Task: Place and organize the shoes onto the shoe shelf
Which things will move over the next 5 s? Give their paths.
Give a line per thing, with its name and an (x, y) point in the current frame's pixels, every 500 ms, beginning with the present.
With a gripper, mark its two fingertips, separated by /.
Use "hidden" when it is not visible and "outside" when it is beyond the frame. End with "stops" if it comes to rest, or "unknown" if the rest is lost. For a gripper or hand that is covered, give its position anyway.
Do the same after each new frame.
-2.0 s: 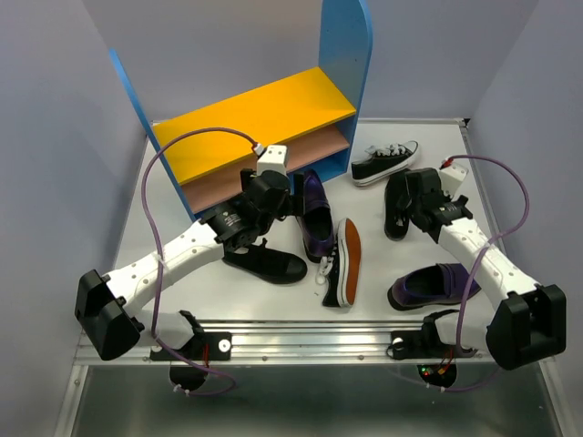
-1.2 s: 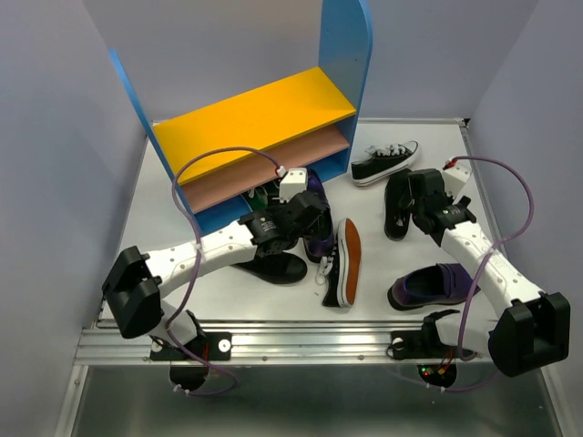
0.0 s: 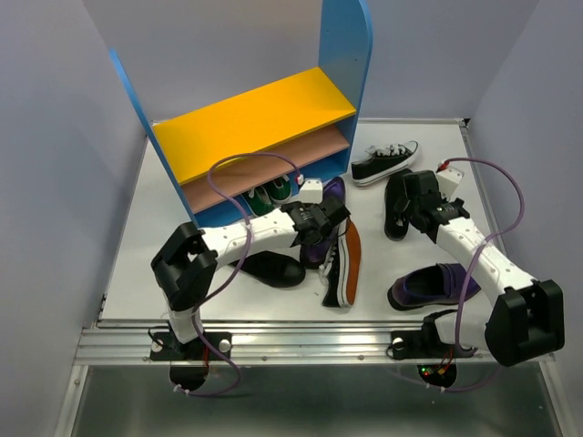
purple loafer: (322, 223) (338, 200) (330, 146) (273, 107) (265, 94) (259, 87) (263, 87) (272, 87) (282, 97) (287, 105) (286, 105)
robot's left gripper: (305, 233)/(305, 233) (307, 208)/(307, 208) (291, 153)/(291, 153) (249, 131)/(249, 131) (249, 122)/(249, 122) (248, 118)/(248, 118) (255, 118)/(255, 118) (263, 116)/(263, 116) (267, 117)/(271, 113) (268, 113)/(286, 95) (268, 99)/(292, 84)

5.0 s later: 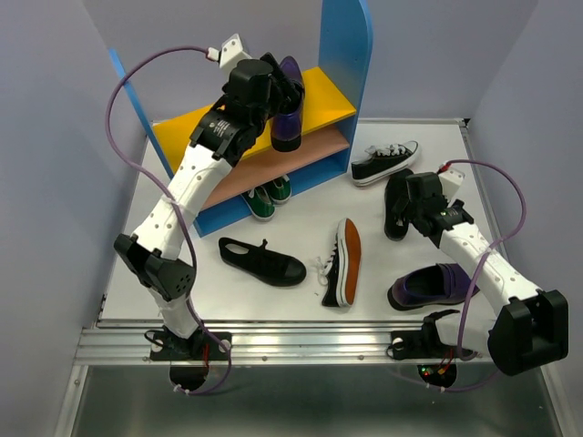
purple loafer: (434, 287) (434, 287) (434, 287) (434, 287) (434, 287) (426, 270) (411, 245) (410, 247) (410, 247) (410, 247) (423, 198)
robot's left gripper: (268, 99)/(292, 84) (256, 97)/(286, 91) (261, 132)/(290, 137) (264, 142)/(293, 149) (264, 144)/(292, 152) (266, 145)/(294, 153) (266, 146)/(294, 153) (271, 146)/(299, 153) (269, 145)/(297, 152) (268, 146)/(296, 152) (264, 144)/(293, 150)
robot's right gripper: (405, 206)/(434, 221) (394, 207)/(424, 219) (395, 212)/(425, 226) (402, 241)/(427, 265) (396, 265)/(418, 290) (400, 266)/(401, 266) (385, 257)/(394, 260) (391, 227)/(417, 241) (408, 256)/(428, 280) (406, 271)/(414, 280) (430, 250)/(430, 250)

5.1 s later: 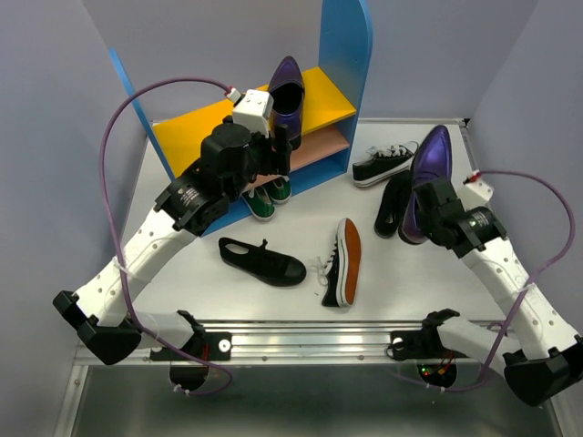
purple loafer: (426, 185) (367, 179) (360, 140) (352, 95) (339, 64) (332, 68) (328, 76) (325, 82) stops
robot's left gripper: (261, 141)/(290, 146) (232, 129)/(263, 129) (224, 125)/(255, 124) (224, 128)/(255, 126) (221, 132)/(251, 129) (219, 135)/(249, 132) (214, 139)/(244, 136) (215, 140)/(245, 137) (228, 131)/(258, 127) (262, 97)/(289, 91) (260, 104)/(279, 99)
robot's right gripper: (433, 227)/(433, 228) (399, 202)/(400, 202) (389, 184)/(390, 184) (377, 125)/(377, 125) (362, 106)/(362, 106) (353, 110)/(353, 110) (345, 103)/(352, 105) (334, 90)/(358, 96) (327, 78)/(360, 85) (330, 80)/(365, 86) (328, 88)/(362, 93)

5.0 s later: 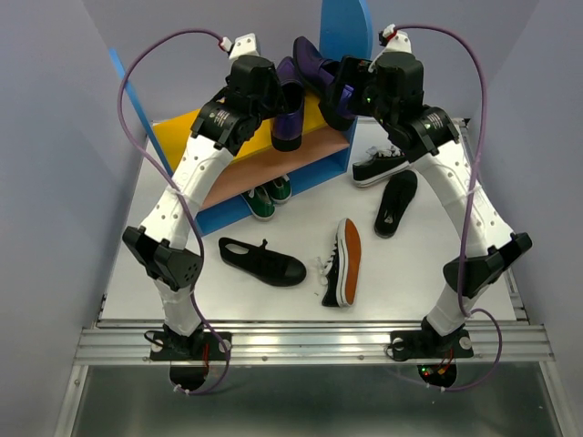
purple loafer: (286, 105) (285, 105) (284, 106) (281, 108) (278, 111) (278, 111) (277, 111) (274, 110) (271, 109) (274, 109) (279, 106)
purple loafer: (326, 84) (326, 83) (325, 83) (324, 83) (323, 83) (323, 81) (323, 80) (321, 82) (319, 84) (318, 90) (320, 94)
robot's left gripper: (261, 104)/(280, 99) (272, 102)/(272, 102) (264, 105)/(264, 105) (262, 107)/(262, 107) (264, 107)/(264, 107) (264, 107)/(264, 107) (265, 107)/(265, 107) (264, 110)/(264, 110) (264, 111)/(264, 111) (265, 111)/(265, 111) (272, 106)/(272, 106)
robot's right gripper: (328, 88)/(362, 93) (329, 90)/(364, 95) (329, 93)/(363, 98) (325, 96)/(359, 100) (308, 107)/(316, 107) (296, 104)/(303, 104) (302, 95)/(309, 97) (284, 95)/(291, 95) (277, 95)/(285, 94) (279, 85)/(290, 83) (314, 64)/(331, 63)

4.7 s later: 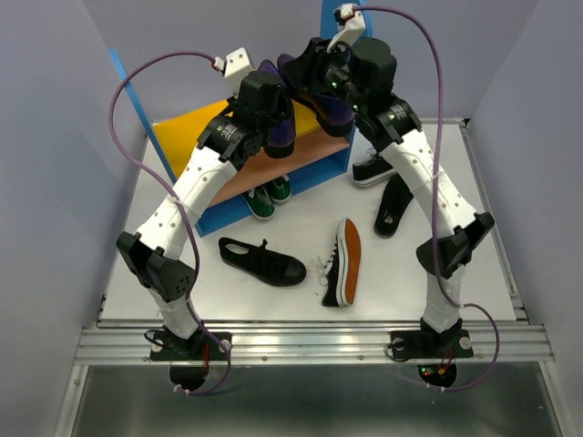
black sneaker with white laces: (343, 263) (343, 263) (343, 263) (343, 263) (342, 263) (332, 261) (321, 254) (334, 253) (340, 252) stops
robot's left gripper: (267, 109)/(267, 109) (279, 102)/(279, 102) (272, 107)/(285, 99) (254, 116)/(277, 106) (233, 154)/(256, 150) (239, 163)/(261, 161) (238, 161)/(261, 159) (240, 160)/(262, 158) (244, 160)/(267, 159) (292, 228)/(307, 229) (327, 260)/(339, 263)
robot's right gripper: (282, 65)/(294, 63) (343, 86)/(364, 86) (381, 159)/(413, 165) (371, 214)/(401, 223) (338, 247)/(366, 250) (349, 267)/(351, 267) (306, 249)/(310, 249) (327, 250)/(346, 252) (352, 247)/(375, 250) (368, 215)/(397, 225) (381, 207)/(412, 220)

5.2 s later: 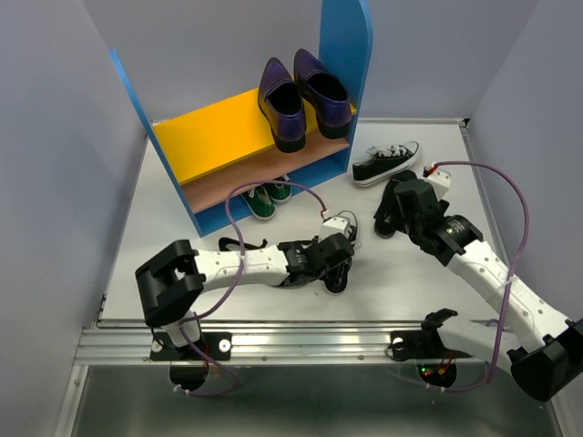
black sneaker with white laces: (340, 252) (343, 252) (329, 228) (316, 204) (305, 186) (301, 169) (299, 158) (297, 152) (295, 147) stops
robot's left gripper: (329, 269)/(340, 272) (330, 271)/(330, 271) (321, 232)/(321, 232) (302, 221)/(302, 221) (296, 206)/(296, 206) (295, 185)/(295, 185) (290, 171)/(290, 171) (290, 165)/(290, 165) (285, 163)/(299, 155) (286, 169)/(305, 162) (299, 187)/(320, 187)
robot's right gripper: (381, 208)/(412, 221) (381, 208)/(412, 221) (381, 208)/(412, 221) (381, 207)/(412, 220) (382, 207)/(413, 220) (381, 206)/(412, 218) (380, 207)/(411, 219) (380, 207)/(411, 219) (379, 207)/(410, 219) (376, 208)/(407, 220) (373, 199)/(403, 210)

